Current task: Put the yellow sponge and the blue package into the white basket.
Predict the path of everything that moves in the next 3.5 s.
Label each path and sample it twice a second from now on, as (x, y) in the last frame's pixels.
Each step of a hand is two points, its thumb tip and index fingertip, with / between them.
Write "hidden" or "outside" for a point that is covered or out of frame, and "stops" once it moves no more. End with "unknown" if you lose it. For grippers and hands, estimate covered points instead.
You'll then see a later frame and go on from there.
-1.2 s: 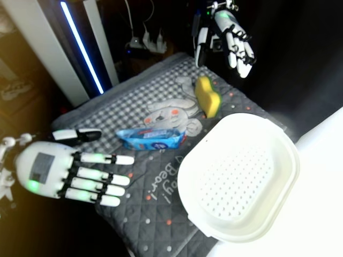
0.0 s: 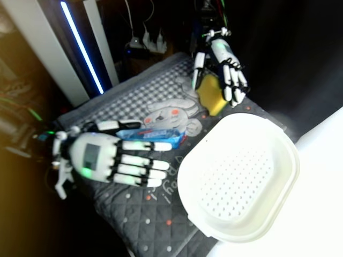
yellow sponge: (212, 94) (211, 93) (217, 92) (234, 93) (249, 99) (253, 126) (257, 154) (260, 176)
blue package: (151, 139) (154, 136) (165, 130) (186, 121) (204, 116) (214, 129) (223, 141) (230, 150)
left robot hand: (140, 125)/(171, 146) (138, 131)/(165, 146) (146, 132)/(171, 144) (168, 125)/(195, 137) (182, 117)/(213, 129) (168, 109)/(206, 116) (155, 100)/(199, 103) (144, 94)/(193, 93)
right robot hand: (195, 89)/(228, 100) (203, 91)/(223, 100) (214, 91)/(225, 96) (229, 89)/(238, 88) (238, 85)/(248, 78) (220, 72)/(246, 63) (201, 59)/(243, 49) (187, 49)/(242, 37)

